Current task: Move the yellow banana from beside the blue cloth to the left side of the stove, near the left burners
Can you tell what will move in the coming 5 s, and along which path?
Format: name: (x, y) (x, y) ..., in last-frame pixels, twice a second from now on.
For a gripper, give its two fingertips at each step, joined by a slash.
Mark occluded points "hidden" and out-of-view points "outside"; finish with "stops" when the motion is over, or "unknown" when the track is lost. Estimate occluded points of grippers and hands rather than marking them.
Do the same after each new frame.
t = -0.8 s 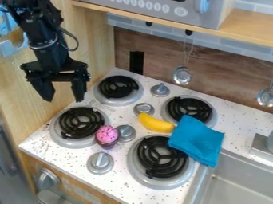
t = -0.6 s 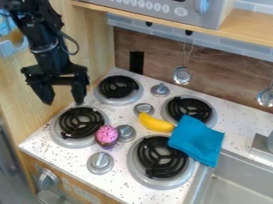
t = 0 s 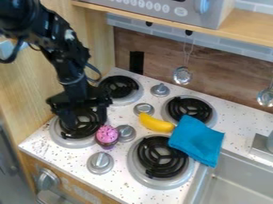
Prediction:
yellow banana: (155, 124) (155, 124) (155, 124) (155, 124) (155, 124) (155, 124) (156, 125) (154, 112) (137, 98) (117, 95) (110, 97)
robot gripper: (73, 129)/(102, 124) (106, 134)/(133, 125) (119, 131)/(142, 120) (132, 128)/(150, 115) (142, 127)/(157, 114) (151, 132)/(163, 117) (151, 134)/(159, 122) (148, 120)/(154, 110) (132, 106)/(137, 96) (111, 103)/(117, 93) (104, 106)/(111, 96)

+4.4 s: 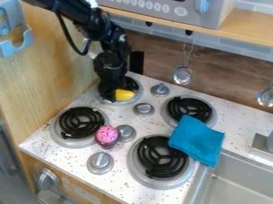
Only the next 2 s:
yellow banana: (118, 94) (111, 97) (104, 99) (97, 102) (101, 103)
robot gripper: (113, 102)/(119, 93) (105, 105)/(112, 96) (98, 108)/(106, 98) (91, 111)/(100, 101) (91, 110)/(108, 99)

